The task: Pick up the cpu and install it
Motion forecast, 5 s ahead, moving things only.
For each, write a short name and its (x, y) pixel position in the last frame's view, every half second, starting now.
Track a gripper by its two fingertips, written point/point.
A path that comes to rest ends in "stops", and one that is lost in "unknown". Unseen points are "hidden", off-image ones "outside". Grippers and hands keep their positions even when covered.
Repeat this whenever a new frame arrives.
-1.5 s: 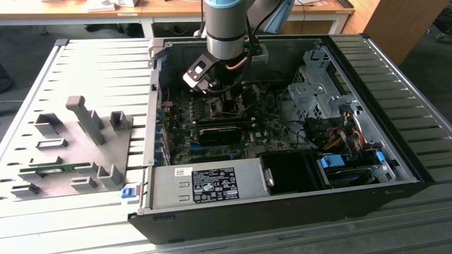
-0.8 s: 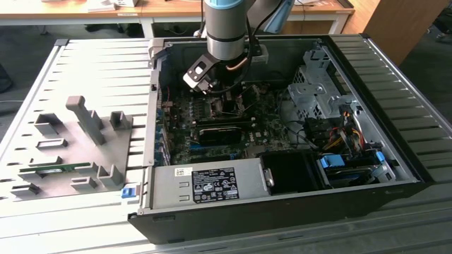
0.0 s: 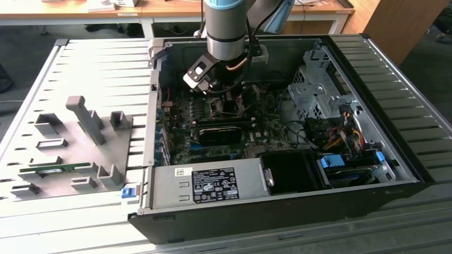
gripper: (227, 119)/(225, 107) (227, 121)/(224, 105) (227, 120)/(224, 104) (227, 119)/(225, 103) (227, 114)/(225, 105) (226, 111)/(226, 107) (226, 109)/(226, 109) stops

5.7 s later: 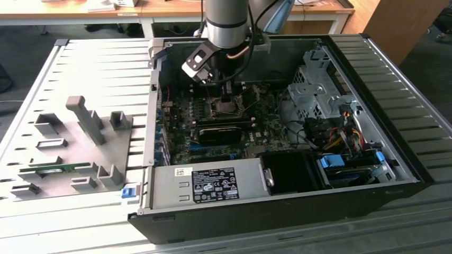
gripper: (226, 107)/(226, 106) (226, 106)/(226, 106) (226, 106)/(226, 106) (226, 105)/(226, 105) (226, 103)/(226, 102) (227, 98)/(227, 98) (227, 94)/(227, 94) (227, 95)/(227, 95) (228, 97)/(228, 97) stops

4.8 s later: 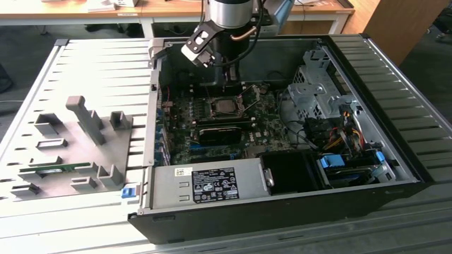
gripper: (229, 97)/(229, 97) (232, 97)/(232, 97) (234, 97)/(234, 97) (236, 97)/(236, 96) (238, 96)/(238, 96) (238, 94)/(238, 94) (240, 93)/(240, 93) (245, 93)/(244, 93) (249, 93)/(249, 93) (253, 92)/(253, 92) (257, 92)/(257, 92)

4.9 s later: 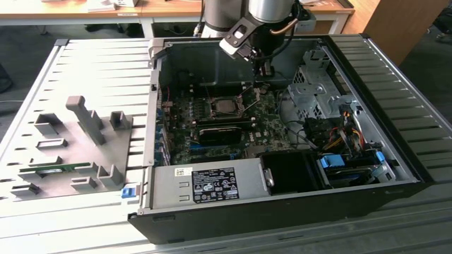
gripper: (257, 92)/(256, 92) (260, 92)/(260, 92) (264, 92)/(264, 91) (267, 91)/(267, 91) (266, 92)/(266, 92) (266, 93)/(266, 93) (266, 94)/(266, 94) (266, 96)/(266, 96) (265, 98)/(265, 98) stops

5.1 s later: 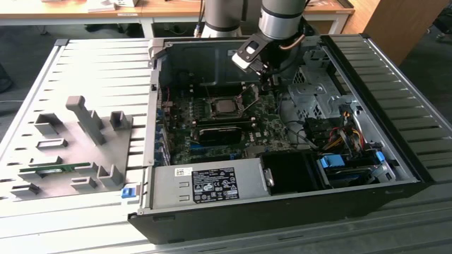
gripper: (263, 99)/(263, 99) (261, 99)/(261, 98) (258, 99)/(258, 99) (257, 99)/(257, 99) (257, 99)/(257, 99) (256, 99)/(256, 99) (255, 99)/(255, 99) (254, 99)/(254, 99) (252, 99)/(252, 99) stops

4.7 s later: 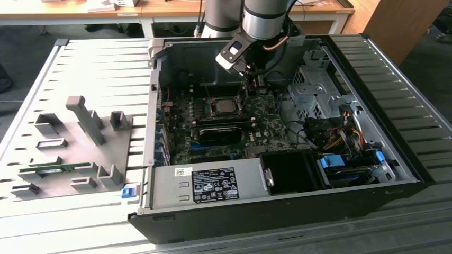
metal CPU socket load plate: (242, 96) (241, 96) (239, 96) (237, 97) (231, 102) (226, 105) stops
gripper: (251, 100)/(251, 99) (249, 100)/(249, 100) (248, 100)/(248, 100) (246, 100)/(246, 100) (245, 100)/(245, 100) (243, 100)/(243, 100) (240, 101)/(240, 101) (235, 102)/(235, 102) (229, 103)/(229, 103) stops

